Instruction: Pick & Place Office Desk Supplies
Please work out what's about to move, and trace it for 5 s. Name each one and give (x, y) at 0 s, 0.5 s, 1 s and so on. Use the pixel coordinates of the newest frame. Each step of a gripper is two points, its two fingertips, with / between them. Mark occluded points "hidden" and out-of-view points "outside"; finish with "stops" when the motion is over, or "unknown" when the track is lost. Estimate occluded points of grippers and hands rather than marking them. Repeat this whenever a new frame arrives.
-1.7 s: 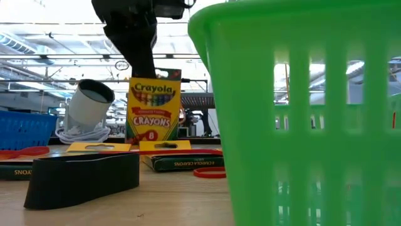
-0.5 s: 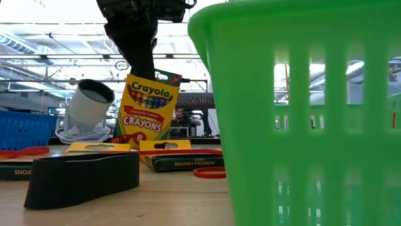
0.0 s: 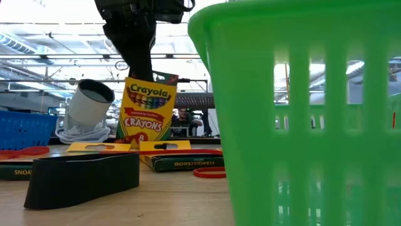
yellow Crayola 8-crayon box: (147, 113) (176, 66) (205, 20) (227, 11) (247, 26) (278, 36) (304, 76) (288, 113) (326, 110) (326, 113) hidden
green plastic basket: (307, 113) (307, 113) (307, 113) (307, 113) (307, 113) (307, 113) (308, 110) (310, 94) (321, 97) (318, 100) (321, 112)
robot's left gripper: (155, 88)/(155, 88) (184, 48)/(184, 48) outside outside outside outside (291, 13)/(291, 13) (262, 81)/(262, 81) (282, 73)/(283, 73) (289, 57)/(289, 57) (281, 19)/(281, 19)
robot's right gripper: (295, 12)/(291, 16) (295, 12)/(291, 16) (296, 10)/(291, 15) outside/(294, 4) outside outside stops

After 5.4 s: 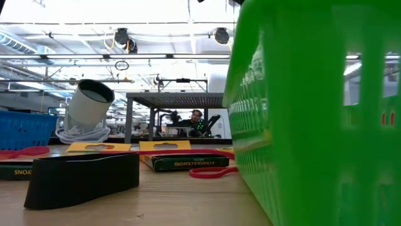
robot's left gripper: (284, 16)/(284, 16) (283, 17)/(295, 6) (282, 19)/(299, 1) (285, 39)/(299, 29) outside outside outside (126, 4)/outside stops
robot's right gripper: outside outside outside outside outside outside outside/(247, 3) outside/(237, 5) (276, 74)/(268, 79) (272, 128)/(268, 129) (266, 132)/(261, 133)

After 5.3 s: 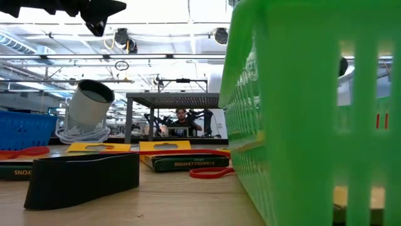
robot's left gripper: (127, 4)/outside (132, 17)/(125, 4) (135, 16)/(129, 3) (135, 17)/(128, 4) (135, 17)/(128, 4) (135, 17)/(128, 3) (135, 17)/(128, 3) (132, 13)/outside (130, 11)/outside (131, 12)/outside (132, 7)/outside
robot's right gripper: (271, 132)/(265, 133) (269, 133)/(263, 133) (282, 152)/(276, 152) (277, 156)/(275, 156) (269, 130)/(268, 130) (267, 116)/(266, 116) (267, 116)/(265, 116) (268, 115)/(267, 115) (289, 108)/(288, 109) (348, 63)/(347, 63) (381, 100)/(379, 101)

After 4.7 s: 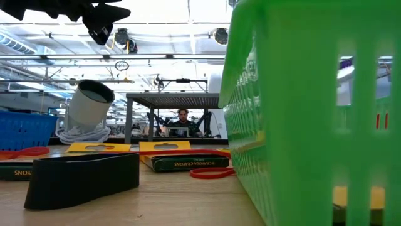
robot's right gripper: (357, 55)/(355, 56) (386, 115)/(381, 116) outside/(384, 103) outside outside (276, 37)/(270, 45) (292, 117)/(289, 118) (287, 139)/(286, 138) (287, 140)/(287, 139) (290, 148)/(290, 147) (294, 160)/(294, 159)

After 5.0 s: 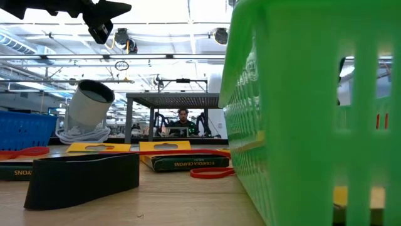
robot's right gripper: (294, 160)/(294, 159) (289, 137)/(289, 137) (323, 54)/(323, 54) (381, 78)/(381, 78) (399, 90)/(385, 99) (367, 33)/(348, 49) outside/(295, 7) (262, 79)/(257, 82) (273, 123)/(265, 124) (269, 138)/(262, 136) (266, 138)/(260, 137)

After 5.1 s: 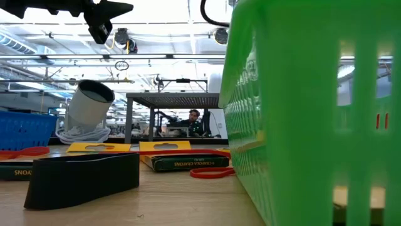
robot's left gripper: (134, 5)/outside (134, 5)/outside (134, 5)/outside (134, 5)/outside (134, 6)/outside (135, 7)/outside (135, 6)/outside (135, 6)/outside (134, 5)/outside (130, 5)/outside (125, 45)/(122, 33)
robot's right gripper: (267, 142)/(261, 141) (274, 161)/(269, 159) (273, 164)/(269, 163) (273, 164)/(273, 164) (272, 92)/(272, 92) (352, 53)/(352, 53) outside outside (372, 22)/(350, 39) outside/(270, 5) (248, 22)/(249, 26)

